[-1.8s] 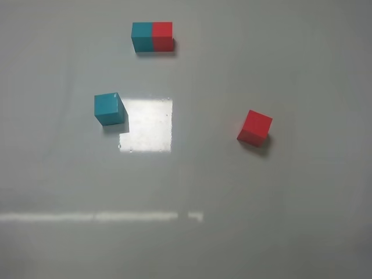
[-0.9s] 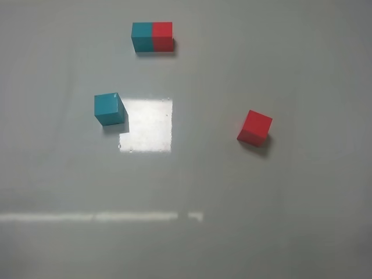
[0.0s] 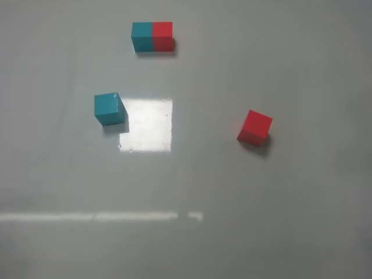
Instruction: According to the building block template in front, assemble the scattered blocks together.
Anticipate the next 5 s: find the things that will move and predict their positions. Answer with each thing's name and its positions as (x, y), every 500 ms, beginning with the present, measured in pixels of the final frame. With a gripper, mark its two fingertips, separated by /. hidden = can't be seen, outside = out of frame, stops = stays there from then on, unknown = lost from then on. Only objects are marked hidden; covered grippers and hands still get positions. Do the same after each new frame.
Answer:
red cube: (255, 128) (255, 128) (255, 128) (255, 128) (255, 128) (255, 128) (249, 115) (241, 96) (209, 96) (174, 98) (142, 100)
black robot gripper: outside (302, 134)/(324, 94) (252, 141)/(267, 103) (246, 140)/(259, 101) (249, 143)/(261, 106) (249, 146)/(261, 115) (244, 134)/(254, 107) (237, 113)/(246, 89) (207, 112)/(212, 88) (173, 113)/(175, 90) (142, 114)/(141, 92)

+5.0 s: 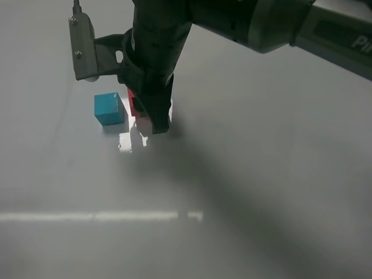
red cube: (142, 100) (139, 102) (137, 104) (134, 106) (130, 108) (128, 107) (127, 105) (127, 106) (127, 108) (123, 110) (123, 110)
teal cube: (109, 109) (109, 109) (109, 109) (107, 110) (103, 111) (101, 112) stops
black robot gripper: (142, 114)/(141, 92) (140, 116)/(139, 94) (138, 118)/(137, 96) (135, 120)/(134, 98) (132, 122)/(130, 100) (129, 120)/(128, 99) (127, 119)/(127, 97) (126, 119)/(127, 97) (125, 121)/(128, 99) (122, 122)/(124, 97) (114, 116)/(118, 85)

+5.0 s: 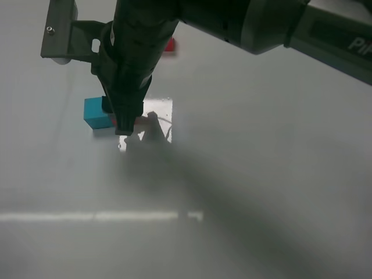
red cube: (123, 110) (123, 110) (123, 110) (123, 110) (123, 110) (123, 110) (123, 111) (124, 103) (127, 91) (143, 74) (152, 76)
teal cube: (99, 113) (99, 113) (99, 113) (99, 113) (99, 113) (99, 113) (99, 113) (100, 104) (103, 91) (119, 73) (128, 74)
black robot gripper: (115, 116)/(119, 85) (104, 116)/(109, 85) (97, 117)/(103, 87) (96, 118)/(105, 88) (101, 122)/(109, 91) (105, 126)/(110, 95) (109, 129)/(112, 102) (113, 121)/(115, 96) (116, 108)/(118, 83) (132, 91)/(135, 67) (140, 92)/(144, 68)

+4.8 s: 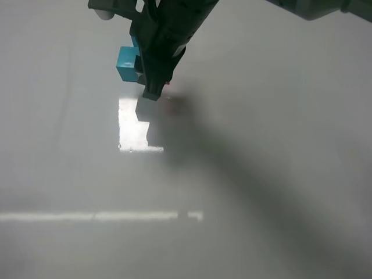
red cube: (155, 66) (149, 85) (149, 89) (149, 93) (149, 95) (149, 96) (149, 96) (149, 96) (149, 96) (148, 93) (148, 92)
teal cube: (131, 65) (126, 84) (126, 89) (126, 93) (126, 95) stops
black robot gripper: (144, 83)/(148, 59) (137, 101)/(141, 77) (137, 105)/(140, 81) (138, 109)/(140, 85) (137, 108)/(140, 83) (136, 104)/(140, 75) (140, 100)/(145, 69) (147, 103)/(153, 72) (153, 104)/(160, 74) (166, 93)/(174, 62) (229, 74)/(237, 45)

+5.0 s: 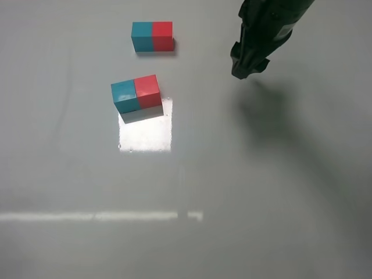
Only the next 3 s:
black robot gripper: (237, 71)/(245, 43) (357, 78)/(370, 49) outside outside outside outside outside

